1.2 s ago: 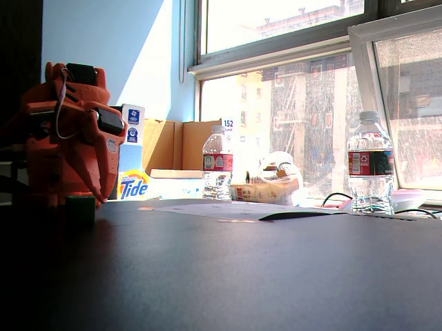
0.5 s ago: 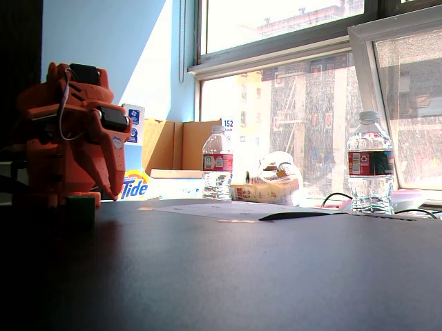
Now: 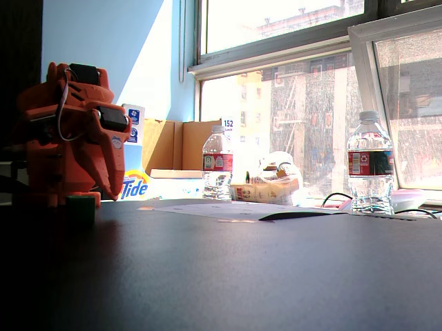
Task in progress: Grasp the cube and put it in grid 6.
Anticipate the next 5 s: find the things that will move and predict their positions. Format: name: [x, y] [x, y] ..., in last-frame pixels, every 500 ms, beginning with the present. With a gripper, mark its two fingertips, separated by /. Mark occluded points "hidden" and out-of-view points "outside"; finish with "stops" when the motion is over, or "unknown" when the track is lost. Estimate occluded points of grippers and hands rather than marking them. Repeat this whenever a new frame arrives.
green cube: [81, 209] [81, 209] [81, 209] [81, 209] [81, 209] [81, 209] [100, 199] [148, 176] [197, 152] [219, 166] [211, 189]
orange robot gripper: [115, 201]/[116, 196] [114, 200]/[116, 196] [107, 193]/[110, 188] [92, 180]/[98, 172] [82, 183]/[90, 179] [78, 202]/[83, 204] [94, 204]/[101, 210] [142, 183]/[155, 186] [190, 161]/[209, 161] [211, 174]/[233, 176] [202, 196]/[223, 200]

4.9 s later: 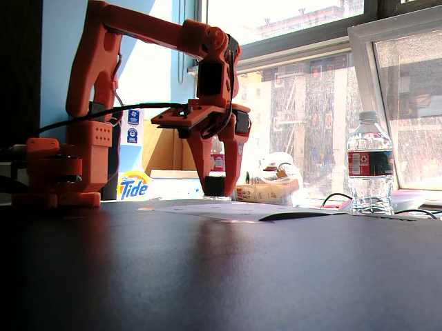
green cube: [215, 186] [204, 199] [206, 203] stops
orange robot gripper: [206, 193]/[227, 197] [193, 198]/[223, 201] [194, 161]/[221, 162] [176, 121]/[180, 117] [133, 137]/[135, 132] [119, 180]/[121, 175] [110, 202]/[112, 197] [108, 207]/[110, 203] stops

